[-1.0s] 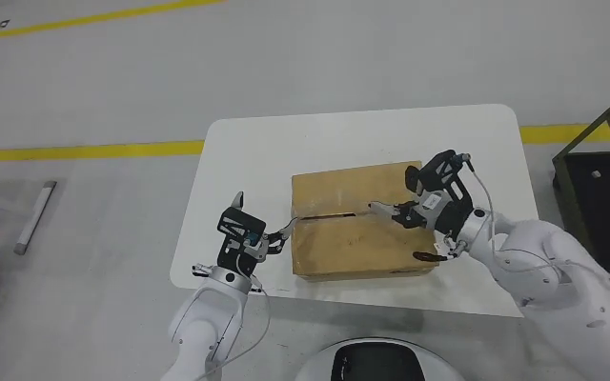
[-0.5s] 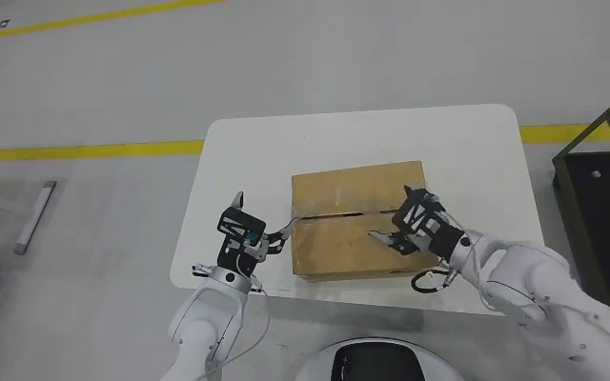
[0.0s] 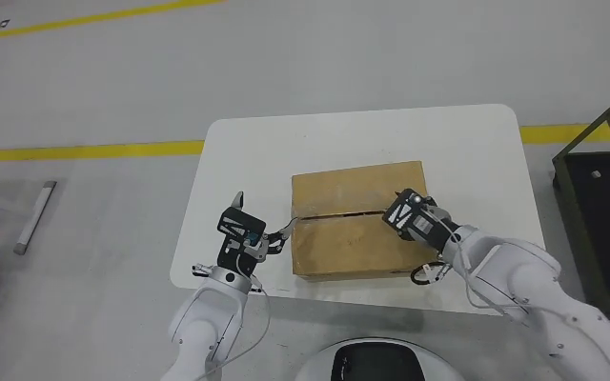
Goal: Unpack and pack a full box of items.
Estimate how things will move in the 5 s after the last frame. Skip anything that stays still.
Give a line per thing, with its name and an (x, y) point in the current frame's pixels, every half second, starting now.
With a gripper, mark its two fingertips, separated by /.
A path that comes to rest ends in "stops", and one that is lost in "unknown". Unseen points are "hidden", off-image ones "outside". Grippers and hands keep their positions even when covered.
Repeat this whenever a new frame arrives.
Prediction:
robot's left gripper: (238, 193)/(300, 223) (239, 194)/(301, 223) (264, 188)/(317, 219) (315, 198)/(316, 199) (325, 203)/(325, 204) (329, 209)/(329, 209) (331, 210)/(332, 210) (342, 212)/(342, 213) (311, 194)/(346, 224) (221, 201)/(283, 225) (228, 205)/(289, 233)
robot's right gripper: (381, 215)/(400, 192) (398, 199)/(398, 198) (410, 206)/(410, 206) (412, 210)/(413, 210) (413, 213)/(414, 213) (413, 217)/(413, 216) (408, 232)/(426, 200) (463, 193)/(463, 192) (453, 182)/(453, 182) (372, 193)/(372, 192) (343, 202)/(344, 202)

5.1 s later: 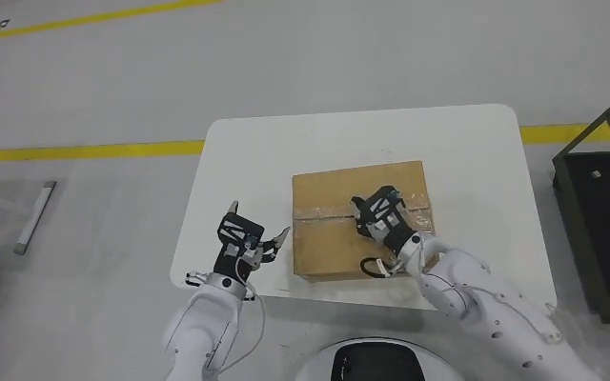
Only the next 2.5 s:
robot's left gripper: (232, 204)/(292, 232) (243, 198)/(301, 230) (244, 196)/(302, 228) (245, 191)/(283, 206) (266, 198)/(273, 201) (232, 194)/(299, 220)
robot's right gripper: (349, 202)/(349, 201) (381, 199)/(381, 198) (399, 202)/(400, 201) (463, 175)/(464, 175) (538, 195)/(540, 195) (504, 207)/(584, 198)

